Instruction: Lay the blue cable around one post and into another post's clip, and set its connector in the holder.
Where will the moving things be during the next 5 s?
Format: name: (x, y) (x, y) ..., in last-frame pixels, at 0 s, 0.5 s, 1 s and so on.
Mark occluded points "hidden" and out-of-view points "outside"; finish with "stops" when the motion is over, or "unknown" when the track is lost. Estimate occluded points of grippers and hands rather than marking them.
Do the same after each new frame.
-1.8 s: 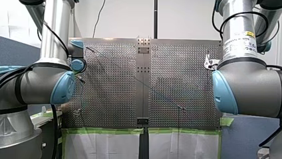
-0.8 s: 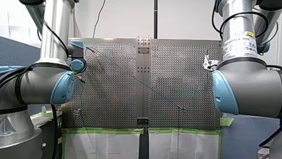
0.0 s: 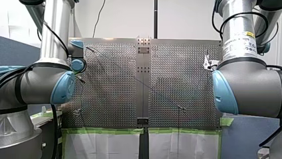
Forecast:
robot's left gripper: (83, 62) (83, 62) (83, 62) (82, 62) (81, 64) (80, 68) (81, 64) (81, 66) (79, 63) (83, 63) (90, 69)

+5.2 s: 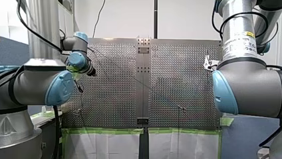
robot's left gripper: (94, 73) (99, 79) (103, 80) (108, 80) (114, 80) (123, 79) (130, 88) (125, 91) (122, 86) stops

